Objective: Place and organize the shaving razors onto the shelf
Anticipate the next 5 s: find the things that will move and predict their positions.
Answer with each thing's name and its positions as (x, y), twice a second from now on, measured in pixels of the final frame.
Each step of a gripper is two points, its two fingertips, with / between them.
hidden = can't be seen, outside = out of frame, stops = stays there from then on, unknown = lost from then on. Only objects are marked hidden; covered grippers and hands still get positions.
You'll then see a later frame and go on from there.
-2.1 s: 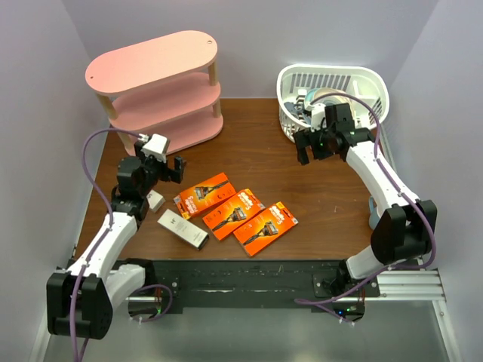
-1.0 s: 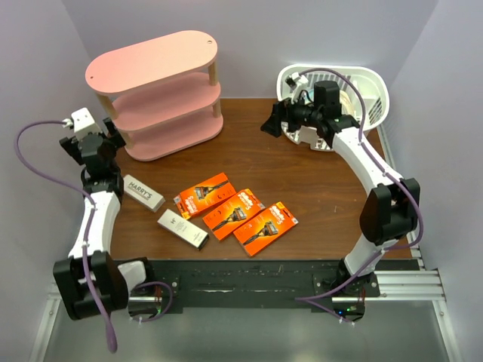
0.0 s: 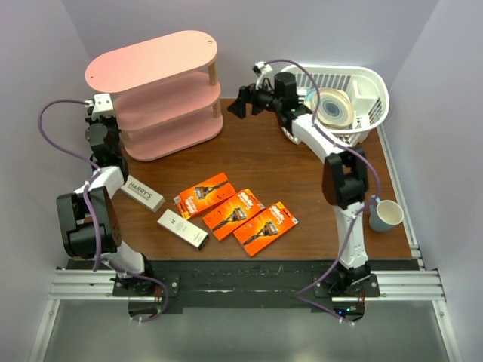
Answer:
pink three-tier shelf: (158, 97) (158, 97) (158, 97) (159, 96) (163, 95) (168, 91) (168, 91) (168, 91) (168, 91) (184, 95) (202, 100)
robot's left gripper: (98, 110)/(103, 110) (88, 115)/(106, 113) (90, 118)/(110, 117) (89, 115)/(109, 114) (96, 103)/(112, 104) (109, 92)/(121, 93) (110, 85)/(131, 87) (114, 82)/(124, 83) (114, 83)/(124, 84) (122, 91)/(131, 93) (152, 96)/(161, 99)
robot's right gripper: (228, 108)/(244, 100) (213, 85)/(231, 77) (206, 80)/(214, 75) (211, 78)/(216, 74) (220, 83)/(225, 79) (227, 85)/(231, 82) (239, 66)/(239, 66) (226, 74)/(241, 62) (217, 78)/(230, 67) (225, 82)/(231, 78) (257, 89)/(263, 85)

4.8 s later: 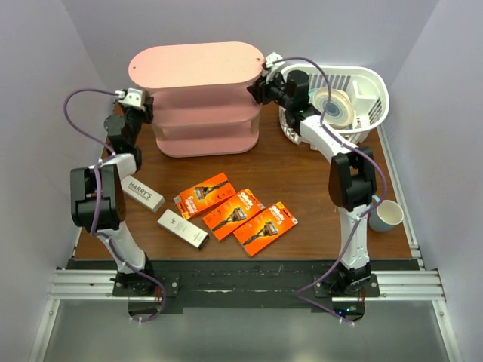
orange razor pack: (205, 195) (205, 195) (205, 195) (205, 195) (199, 190) (183, 181) (180, 179) (182, 182) (179, 181) stops
orange razor pack: (233, 214) (233, 214) (233, 214) (233, 214) (224, 204) (206, 196) (205, 196) (205, 196) (210, 197) stops
orange razor pack: (265, 228) (265, 228) (265, 228) (265, 228) (265, 228) (265, 228) (265, 228) (265, 228) (269, 195) (268, 201) (264, 208)
robot's left gripper: (144, 95)/(153, 97) (141, 110)/(166, 115) (179, 163)/(194, 169) (220, 214)/(220, 214) (212, 199)/(212, 200) (191, 187)/(196, 189) (221, 213)/(225, 219) (211, 191)/(216, 196) (206, 177)/(211, 180) (237, 197)/(241, 201) (241, 208)/(246, 211)
robot's right gripper: (249, 88)/(255, 83) (256, 95)/(276, 80) (270, 160)/(286, 138) (262, 205)/(263, 182) (257, 206)/(257, 182) (258, 206)/(256, 182) (272, 223)/(261, 203) (264, 219)/(259, 210) (269, 182)/(271, 179) (272, 199)/(282, 194) (267, 212)/(279, 211)

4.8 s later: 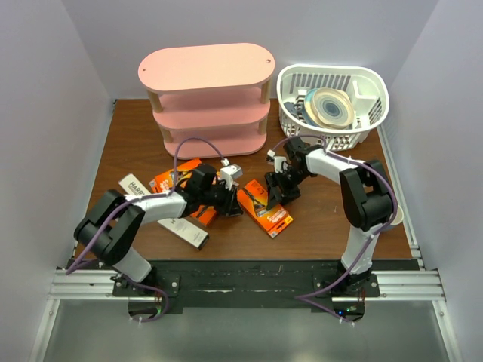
orange razor pack: (265, 208) (261, 208) (258, 206) (256, 204) (258, 201) (259, 197) (251, 177) (234, 157) (228, 145) stops
robot's left gripper: (241, 209)/(243, 211) (250, 195)/(257, 197) (229, 207)/(241, 208) (235, 220)/(241, 220) (242, 221)/(242, 221) (245, 215)/(245, 215) (237, 199)/(237, 199) (228, 181)/(228, 181) (222, 164)/(222, 164) (219, 162)/(224, 160) (206, 163)/(206, 163)
robot's right gripper: (268, 208)/(280, 206) (262, 221)/(274, 219) (264, 209)/(275, 210) (262, 207)/(272, 210) (261, 208)/(273, 212) (262, 204)/(270, 216) (257, 188)/(260, 191) (246, 169)/(250, 172) (250, 168)/(262, 171) (257, 176)/(271, 172) (249, 154)/(259, 153)

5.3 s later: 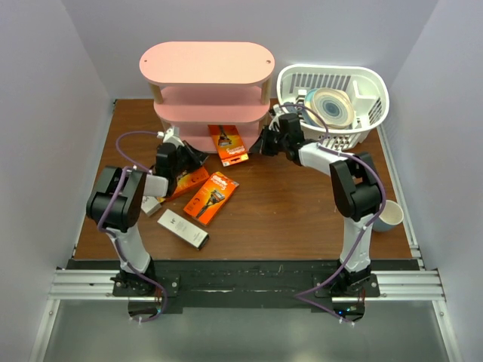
orange razor pack: (227, 141) (229, 140) (232, 139) (234, 138) (235, 138) (234, 138) (231, 138) (229, 136) (233, 137) (237, 137) (239, 137)
robot's left gripper: (207, 154)/(207, 154) (212, 148)/(212, 148) (224, 146)/(224, 146) (222, 149)/(224, 148) (220, 155)/(222, 153) (222, 153)/(224, 151) (218, 145)/(220, 143) (218, 143)/(220, 141) (218, 142)/(220, 140) (225, 142)/(226, 142) (209, 156)/(209, 156)
robot's right gripper: (250, 150)/(250, 150) (250, 151)/(250, 151) (249, 154)/(249, 154) (252, 153)/(266, 156) (258, 141)/(271, 144) (252, 139)/(262, 141) (241, 152)/(254, 154) (240, 155)/(248, 155) (230, 171)/(234, 170) (235, 167)/(241, 166) (262, 152)/(262, 152)

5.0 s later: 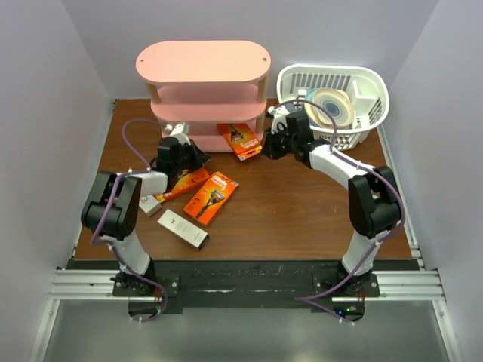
robot's left gripper: (209, 156)/(209, 156) (213, 149)/(213, 149) (221, 144)/(221, 144) (227, 140)/(227, 140) (229, 142)/(229, 142) (229, 141)/(229, 141) (224, 159)/(224, 159) (203, 177)/(203, 177) (161, 170)/(161, 170) (149, 168)/(149, 168) (176, 181)/(180, 182)
robot's right gripper: (262, 152)/(262, 152) (268, 146)/(268, 146) (267, 144)/(267, 144) (262, 145)/(262, 145) (258, 156)/(258, 156) (259, 155)/(259, 155) (267, 151)/(267, 151) (252, 151)/(252, 151) (249, 155)/(249, 155) (246, 146)/(246, 146) (243, 160)/(249, 146)

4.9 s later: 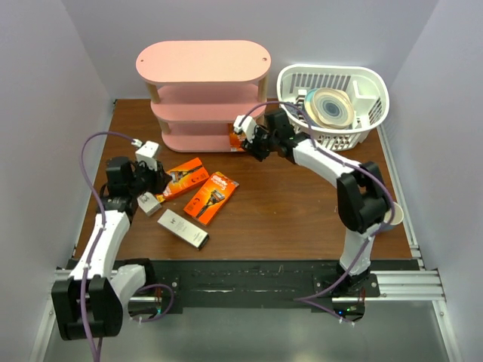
orange razor pack: (211, 198) (211, 198) (212, 198) (219, 198) (226, 198) (226, 198) (228, 198) (236, 195) stops
robot's left gripper: (167, 176)/(171, 177) (196, 197)/(200, 199) (211, 204)/(216, 206) (216, 197)/(224, 201) (201, 203)/(210, 206) (203, 211)/(203, 211) (206, 218)/(206, 218) (208, 195)/(208, 195) (200, 202)/(202, 202) (213, 214)/(216, 214) (212, 198)/(219, 197)
robot's right gripper: (247, 154)/(251, 145) (245, 202)/(258, 193) (241, 198)/(254, 191) (249, 193)/(263, 186) (245, 190)/(259, 183) (243, 189)/(254, 184) (245, 191)/(253, 187) (250, 218)/(257, 209) (252, 205)/(258, 195) (245, 192)/(254, 179) (244, 199)/(252, 188)

